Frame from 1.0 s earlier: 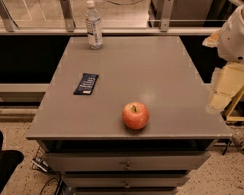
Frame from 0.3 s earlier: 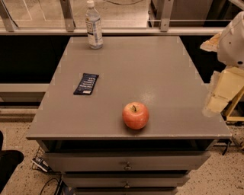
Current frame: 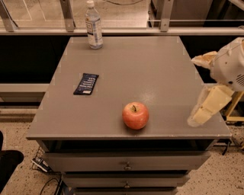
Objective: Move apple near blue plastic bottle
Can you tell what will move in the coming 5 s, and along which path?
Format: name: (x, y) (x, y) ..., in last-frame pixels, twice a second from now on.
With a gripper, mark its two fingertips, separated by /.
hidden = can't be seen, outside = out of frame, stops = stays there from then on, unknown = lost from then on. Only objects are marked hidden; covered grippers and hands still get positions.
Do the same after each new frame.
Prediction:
red apple: (136, 116) (136, 116) (136, 116) (136, 116) (136, 116) (136, 115) (135, 113) (134, 110) (132, 104) (122, 77) (112, 51)
robot gripper: (193, 61)/(191, 123) (175, 69)/(169, 127) (159, 74)/(152, 131) (145, 78)/(138, 135) (137, 85)/(131, 136) (133, 93)/(127, 132) (132, 99)/(127, 125) (130, 97)/(126, 123) (128, 91)/(124, 116) (119, 66)/(115, 89) (109, 41)/(105, 61)

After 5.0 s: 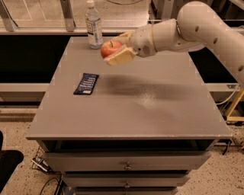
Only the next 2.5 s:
red apple: (112, 51) (107, 40) (107, 41) (109, 43) (110, 44) (111, 45)
robot gripper: (109, 41)/(105, 61) (105, 32)/(100, 49) (105, 33)/(100, 47) (107, 37)/(101, 49) (108, 38)/(102, 50) (109, 38)/(103, 51)

